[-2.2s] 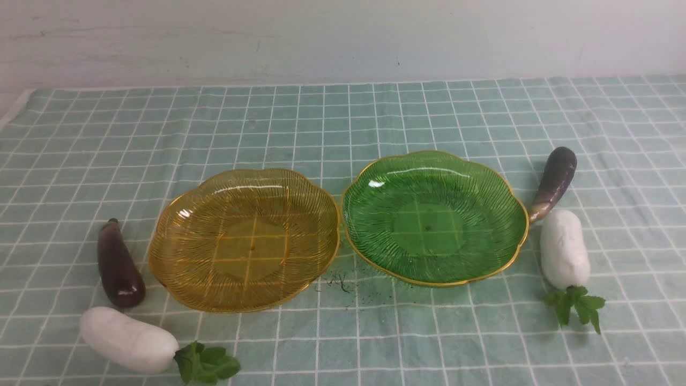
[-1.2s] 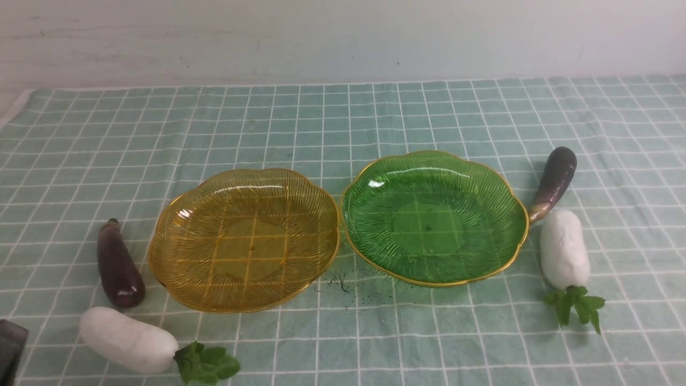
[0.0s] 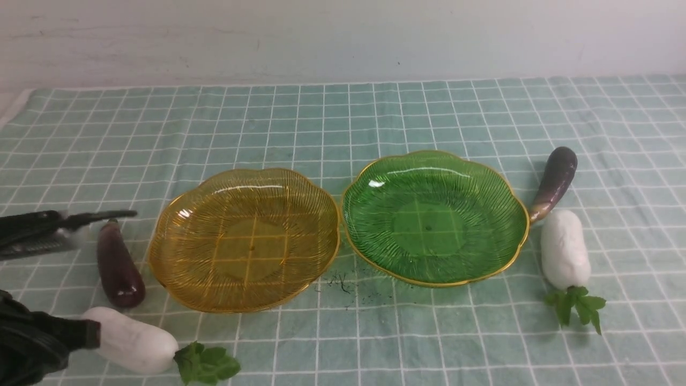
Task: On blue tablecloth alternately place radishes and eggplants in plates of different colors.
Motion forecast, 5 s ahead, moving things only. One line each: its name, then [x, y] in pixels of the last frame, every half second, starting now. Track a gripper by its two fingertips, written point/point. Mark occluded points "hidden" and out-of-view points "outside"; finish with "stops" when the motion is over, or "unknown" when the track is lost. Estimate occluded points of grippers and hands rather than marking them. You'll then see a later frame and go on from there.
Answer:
white radish with green leaves: [150, 346] [150, 346] [153, 347] [123, 376] [165, 321] [206, 265] [223, 237] [232, 235] [231, 235] [222, 234] [225, 234]
white radish with green leaves: [568, 265] [568, 265] [568, 265] [568, 265] [568, 265] [568, 265] [572, 233] [429, 194] [304, 207] [268, 240] [274, 239]
robot's left gripper: [63, 360]/[65, 360] [96, 332]/[109, 324] [102, 349]/[152, 307] [109, 372]/[144, 349] [114, 220]/[151, 214] [200, 202]/[230, 200] [195, 213]/[225, 207] [70, 196]/[70, 196] [78, 225]/[78, 225] [58, 224]/[87, 208] [91, 281]/[128, 257]
robot's right gripper: outside outside outside outside [624, 272]/[633, 274] [565, 253]/[612, 261] [566, 263]/[602, 267] [399, 166]/[431, 171] [272, 203]/[305, 207] [340, 148]/[375, 141] [398, 75]/[408, 72]

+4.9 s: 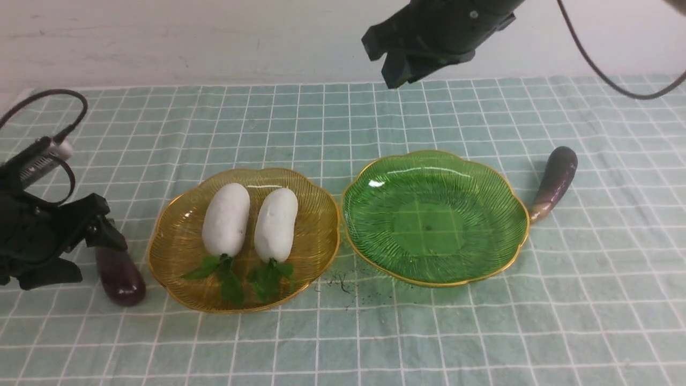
plump purple eggplant: [119, 266] [111, 272] [198, 164] [360, 155] [422, 215] [459, 224] [455, 225] [469, 228] stops
slender eggplant with pale stem: [554, 182] [554, 182] [554, 182] [554, 182] [558, 183] [557, 131] [496, 109] [415, 198] [406, 212] stops
robot's left gripper: [86, 277]/[125, 252] [104, 281]/[129, 265] [160, 137]/[187, 128] [382, 167]/[410, 165] [384, 219]/[426, 216] [312, 138]/[313, 138] [106, 103]/[106, 103] [21, 266]/[21, 266] [19, 261]/[19, 261] [42, 235]/[42, 235] [42, 342]/[42, 342]
robot's right gripper: [394, 76]/[405, 72] [428, 64]/[438, 60] outside [600, 99]/[636, 110] [542, 171]/[578, 187] [570, 124]/[593, 134] [449, 94]/[473, 99] [401, 171]/[440, 179] [638, 63]/[648, 62] outside outside

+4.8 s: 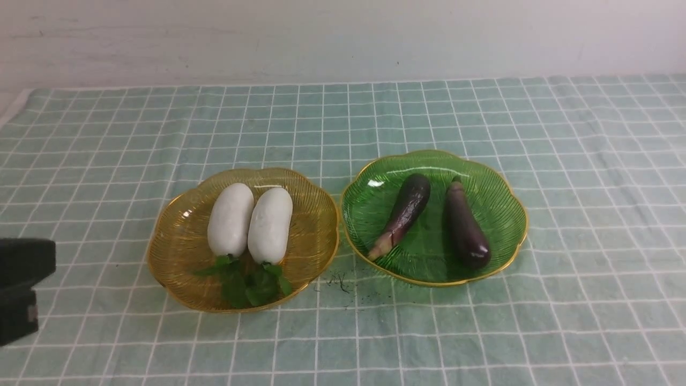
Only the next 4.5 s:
robot's left gripper: [37, 299]/[37, 299] [50, 382]/[50, 382] [28, 348]/[28, 348] outside stops

